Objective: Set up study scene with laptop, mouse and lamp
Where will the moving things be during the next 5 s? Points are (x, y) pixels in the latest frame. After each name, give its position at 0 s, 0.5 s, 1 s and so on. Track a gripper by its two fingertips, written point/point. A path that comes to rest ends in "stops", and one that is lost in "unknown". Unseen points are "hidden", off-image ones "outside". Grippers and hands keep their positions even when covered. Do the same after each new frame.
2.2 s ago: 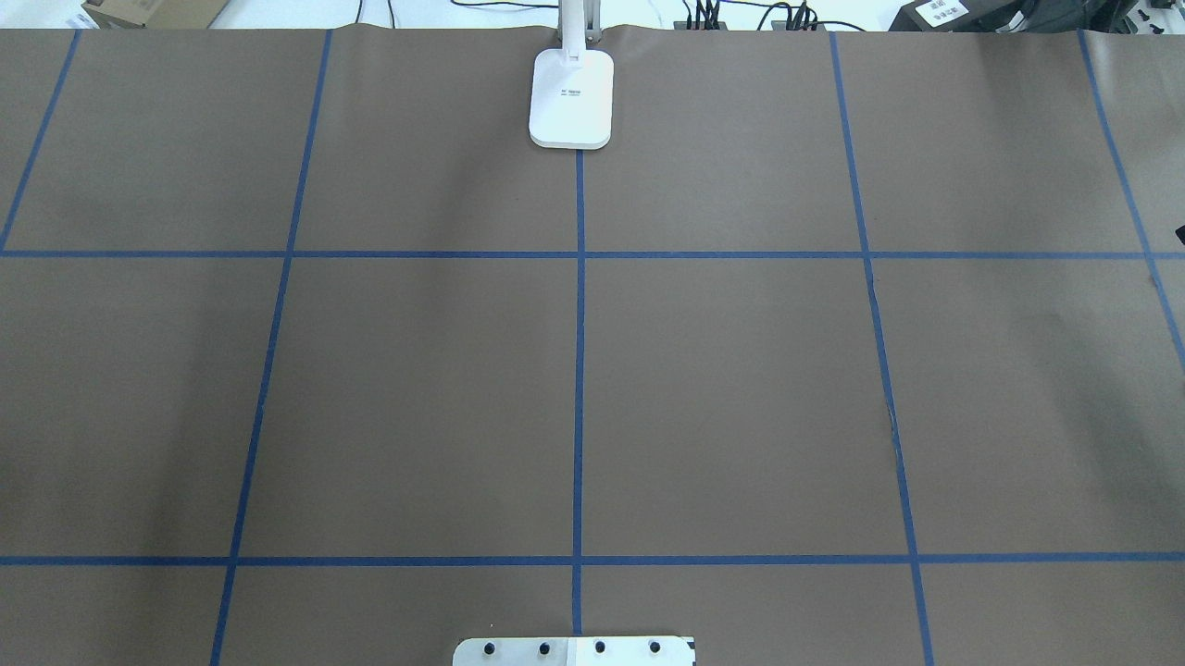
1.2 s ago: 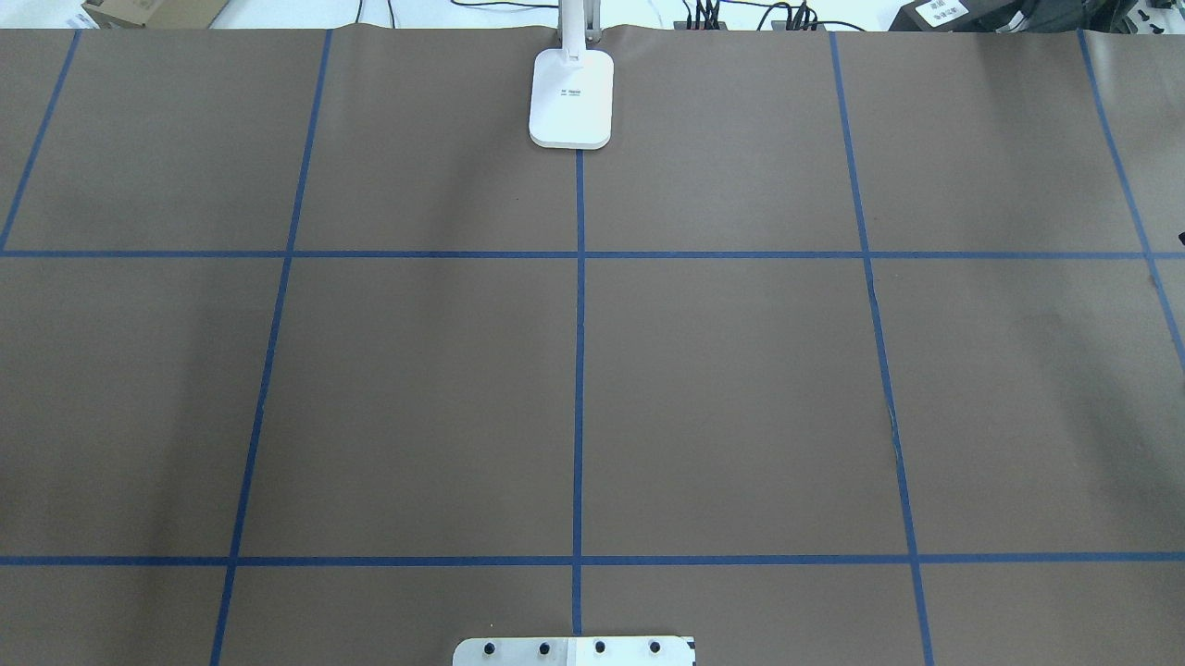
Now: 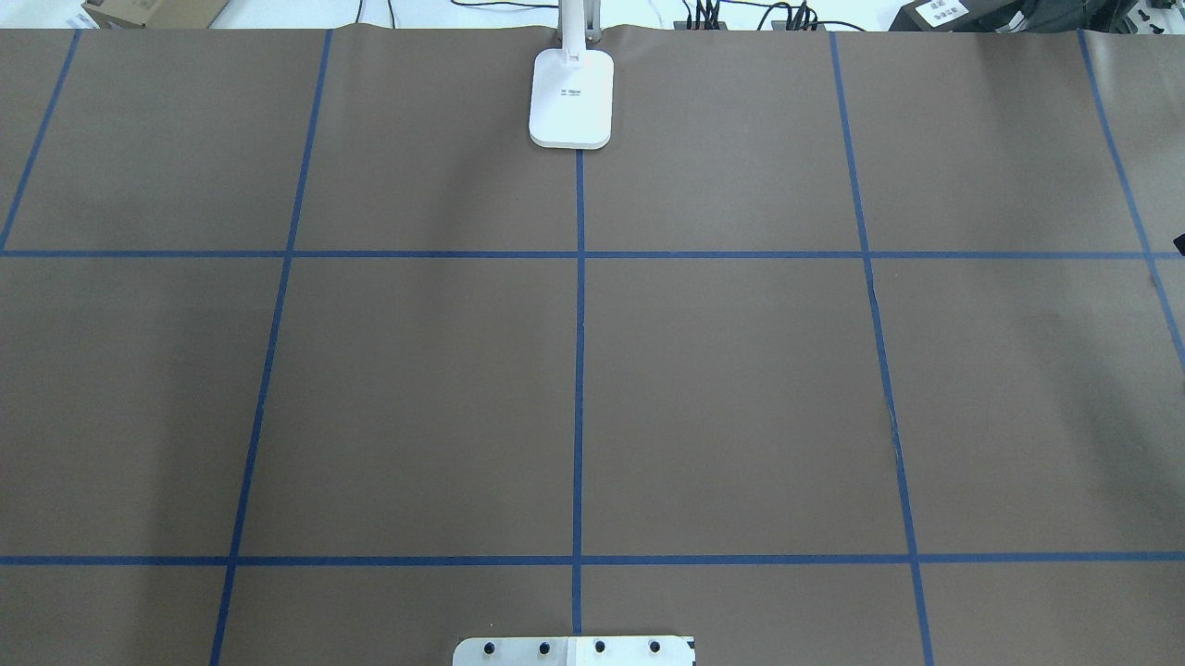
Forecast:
robot's right gripper: (1181, 244)/outside (1167, 254)/outside (1151, 263)/outside (1149, 275)/outside stops

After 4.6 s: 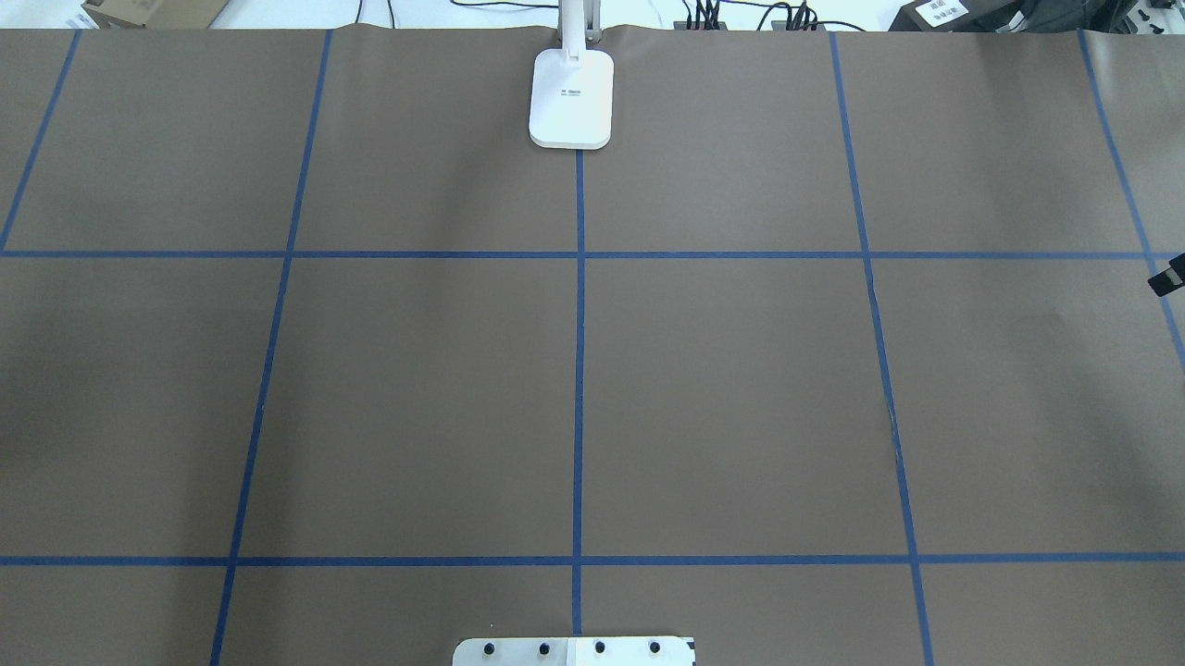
grey open laptop: hidden hidden (73, 283) (235, 262) (388, 271) (510, 262) (563, 255) (563, 251) (562, 246) (559, 227) (557, 218)
robot's left gripper: outside outside outside (131, 123)/(134, 118) (325, 140)/(327, 135) (515, 141)/(516, 137) (563, 129)/(563, 125) (562, 136)/(562, 132) (567, 132)/(567, 129) (558, 111)/(558, 107) (554, 111)/(553, 98)
robot's right gripper: (1154, 283)/outside (1153, 281)/outside (1154, 277)/outside (1148, 264)/outside (1144, 259)/outside (1144, 258)/outside (1144, 258)/outside (1144, 260)/outside stops

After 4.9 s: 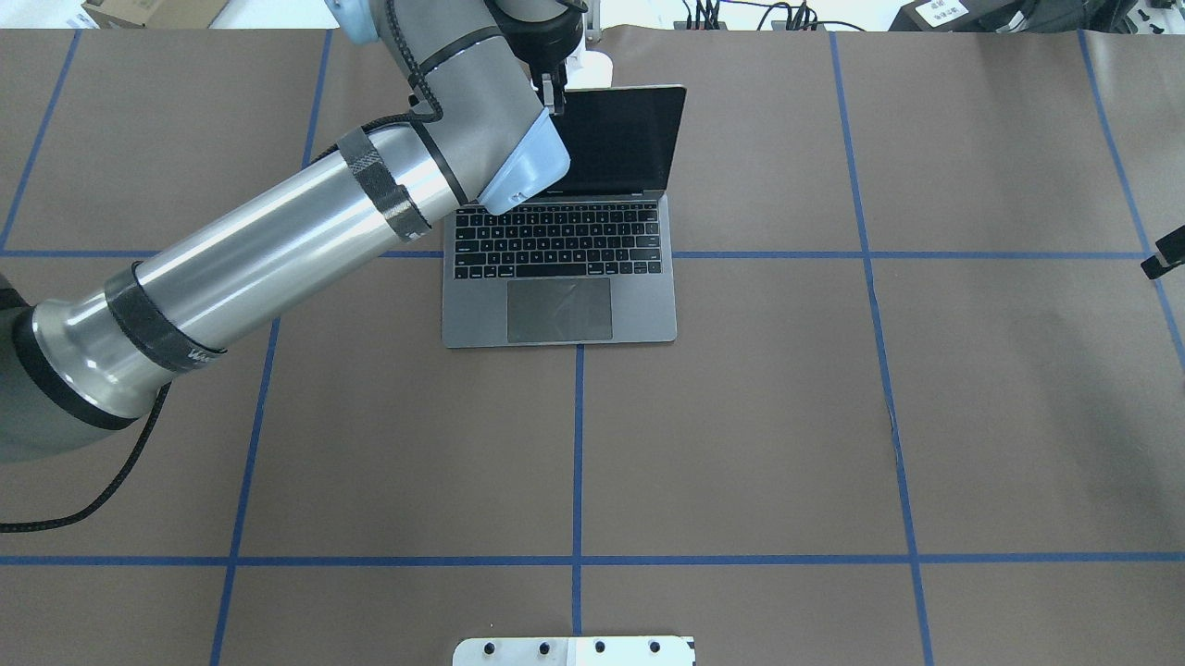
robot's left gripper: (555, 107)/(554, 102) (551, 131)/(551, 79) (498, 173)/(505, 93) (349, 261)/(397, 181) (145, 331)/(238, 292) outside/(84, 318) outside outside outside outside outside
robot's right gripper: (1148, 267)/outside (1148, 267)/outside (1147, 267)/outside (1145, 262)/outside (1158, 284)/outside outside outside outside outside outside outside

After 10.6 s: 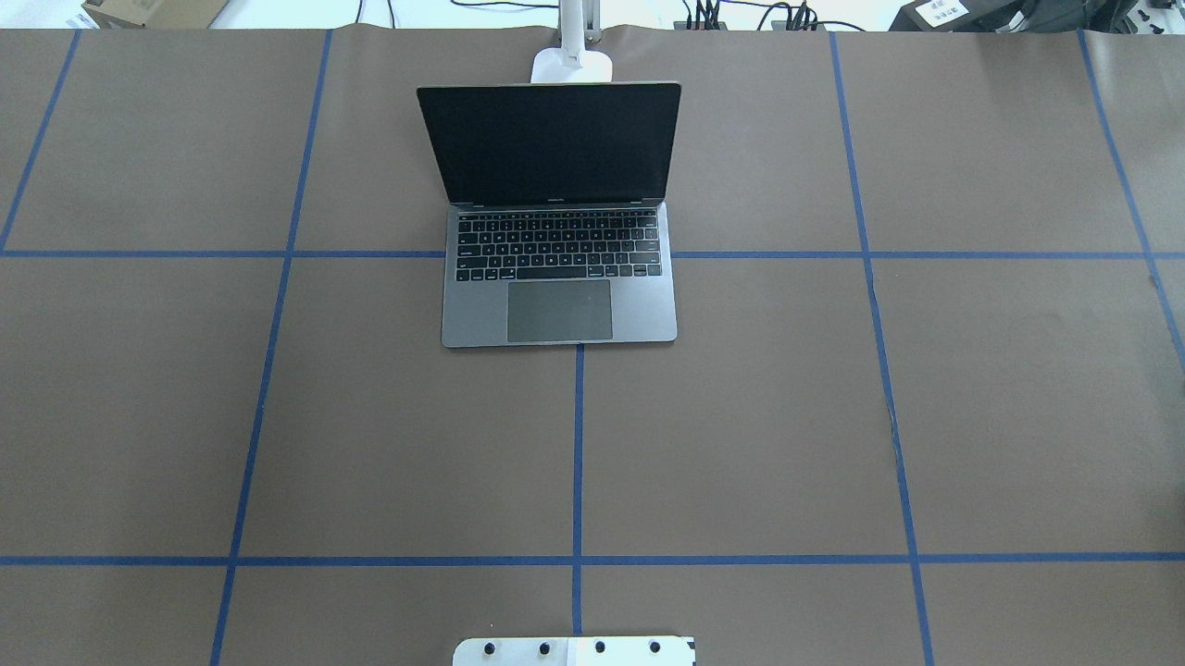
black mouse pad: hidden hidden (1091, 327) (974, 317) (877, 320) (803, 327) (786, 328) (774, 331) stops
robot's right gripper: outside outside (1120, 300)/(1120, 300) (954, 280)/(954, 280) (848, 271)/(848, 271) (772, 282)/(772, 282) (730, 264)/(734, 268) (696, 221)/(713, 245) (716, 206)/(735, 233) (783, 214)/(812, 250) (922, 240)/(961, 271)

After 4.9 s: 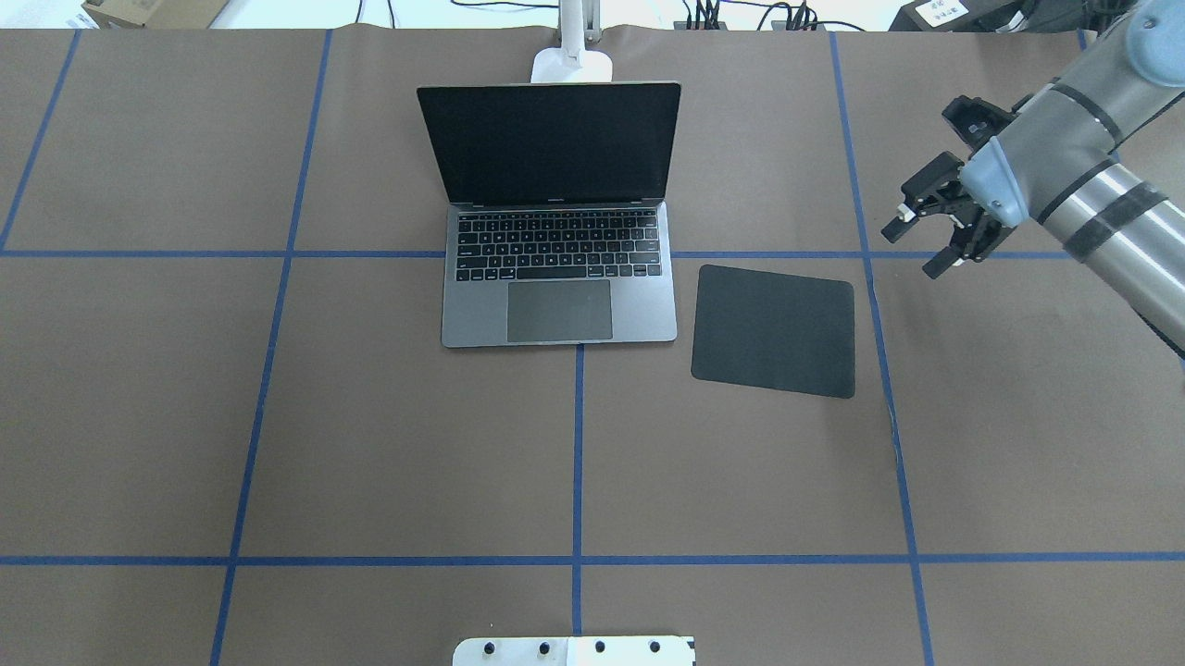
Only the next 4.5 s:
robot's right gripper: (883, 235)/(919, 268) (1029, 232)/(1075, 257) (1156, 230)/outside outside stops

